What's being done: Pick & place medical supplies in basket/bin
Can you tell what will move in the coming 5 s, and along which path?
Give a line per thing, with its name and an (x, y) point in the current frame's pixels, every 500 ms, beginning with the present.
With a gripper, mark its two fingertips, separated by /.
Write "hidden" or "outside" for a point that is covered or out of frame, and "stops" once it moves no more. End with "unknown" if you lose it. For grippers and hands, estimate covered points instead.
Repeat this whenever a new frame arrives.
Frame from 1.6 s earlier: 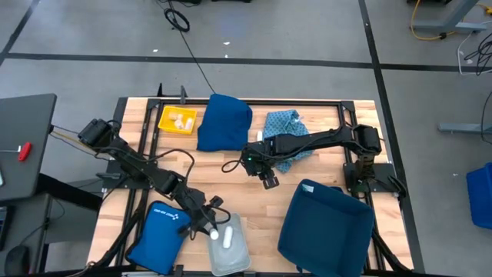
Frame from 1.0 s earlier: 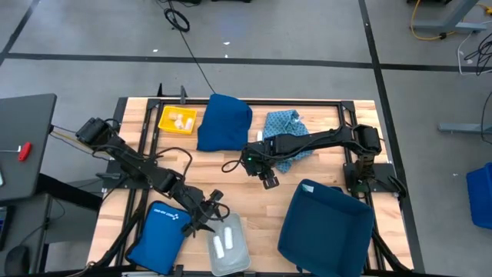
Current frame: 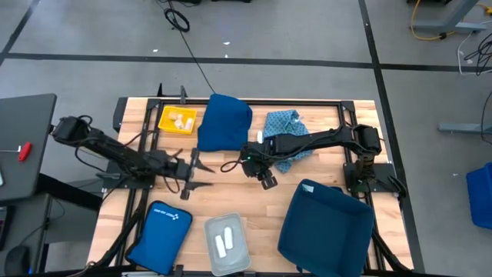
white gauze roll: (260, 138) (260, 138) (260, 138) hidden hidden hidden hidden hidden (218, 168) (230, 169) (242, 176)
robot's left gripper: (216, 172)/(213, 184) (215, 151)/(216, 162) (215, 149)/(216, 159) (215, 149)/(216, 159) (215, 150)/(216, 161) stops
robot's right gripper: (255, 177)/(251, 168) (254, 157)/(250, 147) (252, 138)/(254, 126) (252, 137)/(258, 128) (257, 143)/(263, 134) (255, 145)/(259, 139) (253, 150)/(253, 149) (244, 163)/(245, 162) (220, 168)/(220, 166) (228, 172)/(228, 170) (249, 179)/(249, 178)

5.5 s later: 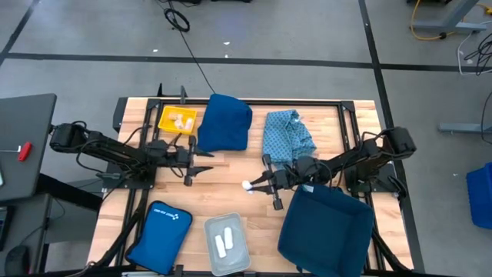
white gauze roll: (248, 187) (235, 181) (234, 179) (234, 178) (234, 180) (234, 181) (232, 185) (228, 194) (220, 216) (217, 233) (220, 233)
robot's left gripper: (215, 156)/(214, 167) (213, 163)/(210, 175) (232, 168)/(229, 180) (238, 173)/(234, 185) (240, 173)/(237, 183) (239, 179)/(238, 182) (239, 182)/(238, 185) (235, 191)/(234, 194) (226, 218)/(224, 221) (224, 233)/(221, 235) (226, 236)/(224, 238)
robot's right gripper: (247, 189)/(246, 187) (234, 182)/(234, 180) (233, 181)/(233, 179) (233, 180)/(233, 178) (233, 179)/(233, 178) (233, 180)/(233, 179) (234, 188)/(233, 176) (237, 191)/(236, 179) stops

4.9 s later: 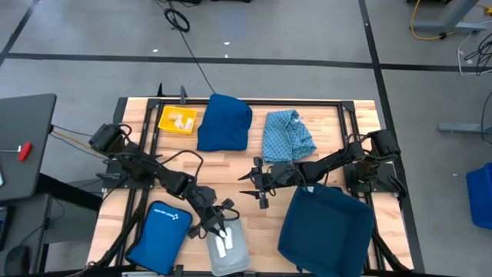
robot's left gripper: (226, 235)/(223, 237) (226, 237)/(222, 240) (231, 234)/(220, 243) (238, 213)/(230, 224) (218, 182)/(214, 195) (205, 171)/(202, 184) stops
robot's right gripper: (239, 192)/(238, 180) (240, 192)/(238, 180) (240, 192)/(238, 181) (240, 193)/(238, 181) (240, 193)/(238, 181) (241, 196)/(238, 183) (277, 181)/(273, 168) (293, 168)/(292, 156) (297, 160)/(296, 148) (303, 158)/(302, 147) (308, 148)/(310, 137)

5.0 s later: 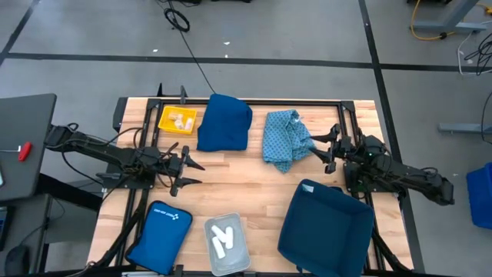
robot's left gripper: (205, 170)/(202, 182) (205, 168)/(203, 180) (205, 160)/(204, 172) (203, 149)/(204, 161) (200, 155)/(199, 168) (192, 156)/(190, 168) (192, 156)/(190, 168) (191, 154)/(190, 166) (191, 153)/(191, 165) stops
robot's right gripper: (308, 148)/(310, 137) (310, 160)/(309, 149) (309, 164)/(309, 152) (310, 169)/(309, 157) stops

